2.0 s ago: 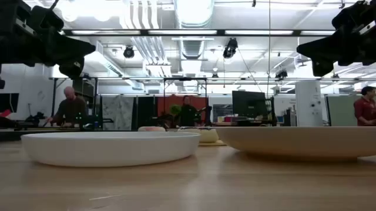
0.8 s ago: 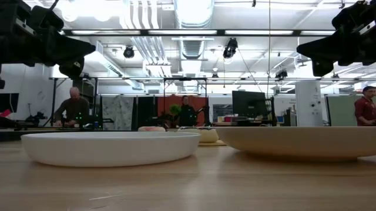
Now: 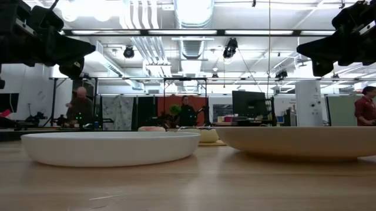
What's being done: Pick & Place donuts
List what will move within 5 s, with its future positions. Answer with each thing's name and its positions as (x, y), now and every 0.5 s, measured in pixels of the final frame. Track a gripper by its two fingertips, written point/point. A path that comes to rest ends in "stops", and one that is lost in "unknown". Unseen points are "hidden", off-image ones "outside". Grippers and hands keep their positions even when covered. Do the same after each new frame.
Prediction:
robot's right gripper: (297, 50)/(297, 50) (297, 50)/(297, 50) (297, 50)/(297, 50) (297, 50)/(297, 50) (297, 50)/(297, 50) (297, 48)/(297, 48) (301, 11)/(301, 11) outside outside outside outside

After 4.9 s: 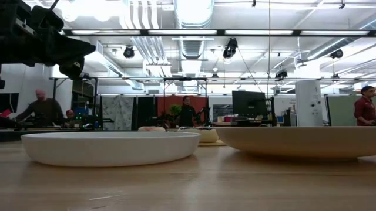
robot's right gripper: outside outside outside outside outside (225, 8)/(225, 8) (217, 34)/(217, 34) (218, 49)/(218, 49) (216, 52)/(216, 52) (209, 68)/(209, 68) (213, 78)/(213, 78)

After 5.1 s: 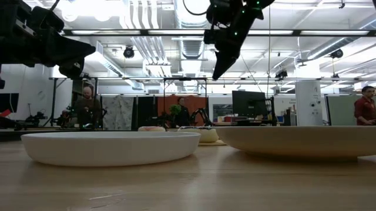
robot's right gripper: (213, 80)/(214, 80) (217, 95)/(215, 93) (222, 109)/(218, 106) (228, 123)/(223, 121) (226, 124)/(221, 123) (227, 128)/(222, 126) (226, 131)/(221, 128) (226, 132)/(221, 129) (227, 139)/(223, 136) stops

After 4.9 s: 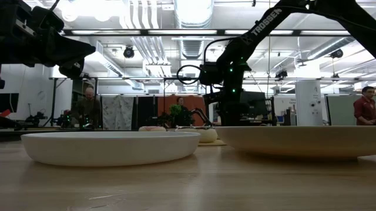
donut with blue icing: hidden hidden hidden (225, 93) (229, 86) (247, 85) (270, 90) (286, 89) (298, 86) (312, 91) (326, 105)
robot's right gripper: (225, 137)/(223, 136) (224, 133)/(222, 132) (223, 111)/(222, 110) (224, 91)/(222, 92) (230, 85)/(227, 87) (257, 85)/(248, 87) (295, 96)/(280, 98) (309, 90)/(292, 92) (326, 95)/(304, 97) (357, 94)/(325, 96) (366, 112)/(334, 112)

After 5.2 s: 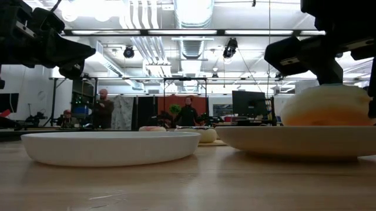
donut with blue icing: (329, 111) (338, 126) (344, 125) (345, 125) (348, 125) (350, 125) (352, 130) stops
robot's right gripper: (368, 116)/(337, 117) outside/(348, 132) outside/(357, 133) outside/(357, 133) outside/(352, 133) outside/(345, 122) outside/(352, 118) (374, 61)/(326, 73) (282, 44)/(258, 54) (232, 66)/(225, 71) (214, 65)/(214, 71)

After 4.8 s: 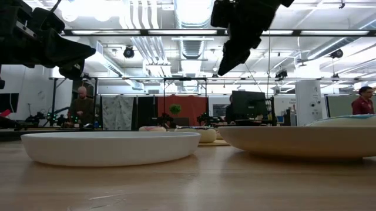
robot's right gripper: (221, 69)/(219, 75) (201, 63)/(202, 69) (205, 69)/(206, 73) (217, 83)/(216, 86) (226, 89)/(225, 91) (225, 92)/(225, 95) (221, 104)/(220, 107) (223, 118)/(220, 119) (223, 129)/(220, 129) (223, 135)/(219, 134) (224, 136)/(220, 134)

